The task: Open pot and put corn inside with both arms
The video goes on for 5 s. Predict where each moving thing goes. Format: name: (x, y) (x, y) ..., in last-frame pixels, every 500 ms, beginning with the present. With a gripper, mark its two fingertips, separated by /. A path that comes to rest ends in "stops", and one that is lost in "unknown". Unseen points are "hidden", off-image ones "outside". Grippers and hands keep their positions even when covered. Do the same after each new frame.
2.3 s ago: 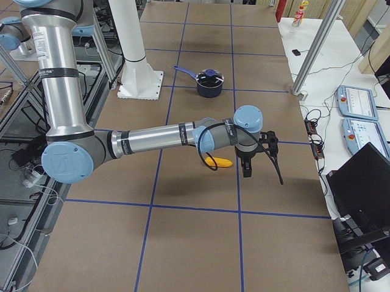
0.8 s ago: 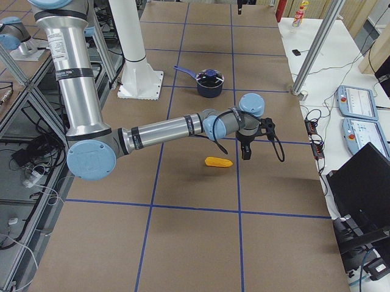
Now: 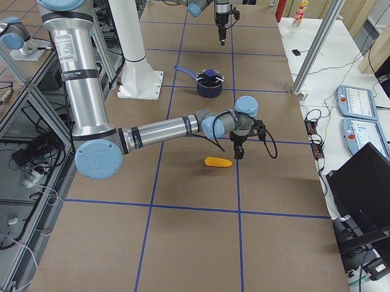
robot's left gripper: (221, 41)/(223, 45) (210, 51)/(212, 57) (204, 59)/(206, 65) (204, 63)/(206, 69) (205, 65)/(207, 72) (207, 67)/(209, 74) (209, 70)/(211, 78) (210, 71)/(212, 78) stops
robot's right gripper: (233, 141)/(236, 157) (230, 143)/(234, 159) (229, 147)/(231, 162) (228, 148)/(230, 163) stops

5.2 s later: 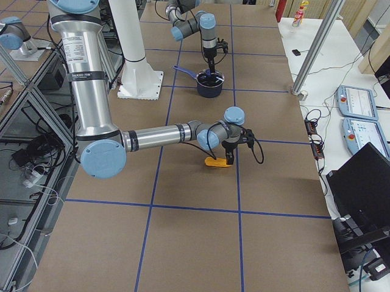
glass pot lid with blue knob: (211, 76) (213, 67) (218, 57) (224, 46) (227, 40) (228, 36) (229, 32) (220, 32) (217, 33) (215, 34) (215, 35)
yellow corn cob: (218, 162) (218, 162) (218, 162) (218, 162) (220, 153) (222, 141) (225, 128) (227, 111) (227, 106) (227, 101) (227, 95)
robot's left gripper: (211, 72)/(212, 77) (213, 64)/(214, 69) (219, 51)/(220, 56) (226, 39)/(226, 44) (230, 32)/(230, 37) (231, 27)/(230, 31) (231, 27)/(229, 31) (223, 27)/(221, 31) (218, 27)/(216, 30) stops
robot's right gripper: (226, 148)/(228, 163) (225, 149)/(227, 164) (224, 154)/(226, 169) (223, 154)/(225, 168) (224, 156)/(224, 162) (225, 148)/(226, 154) (232, 125)/(232, 131) (234, 108)/(233, 114) (233, 103)/(233, 109) (233, 99)/(233, 105) (234, 89)/(233, 95)

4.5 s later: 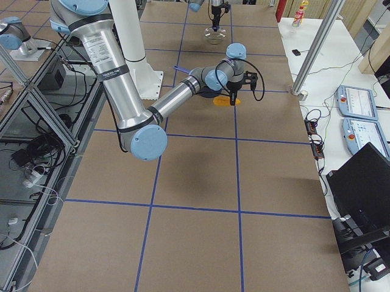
yellow corn cob: (227, 102) (227, 95) (228, 88) (225, 83) (222, 79) (215, 74) (213, 75) (210, 76) (210, 81) (209, 85) hidden
robot's left gripper: (217, 28)/(215, 31) (217, 29)/(215, 32) (216, 30)/(214, 33) (217, 30)/(214, 34) (217, 28)/(214, 33) (219, 22)/(216, 26) (220, 19)/(218, 22) (220, 18)/(218, 21) (221, 18)/(218, 21) (221, 16)/(219, 20) (227, 9)/(224, 13)
robot's right gripper: (233, 100)/(233, 105) (234, 90)/(233, 95) (235, 86)/(234, 91) (235, 83)/(234, 88) (231, 78)/(230, 83) (221, 72)/(220, 77) (216, 71)/(215, 76) (216, 75)/(214, 79) (217, 73)/(216, 80) (224, 71)/(221, 82) (243, 87)/(244, 100)

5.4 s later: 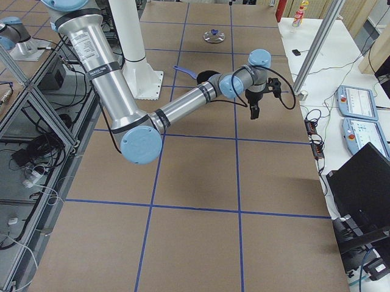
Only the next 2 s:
robot's left gripper: outside/(231, 4) outside outside stops
robot's right gripper: (251, 109)/(254, 124) (253, 139)/(259, 157) (249, 155)/(253, 174) (247, 157)/(251, 176) (246, 159)/(250, 178)

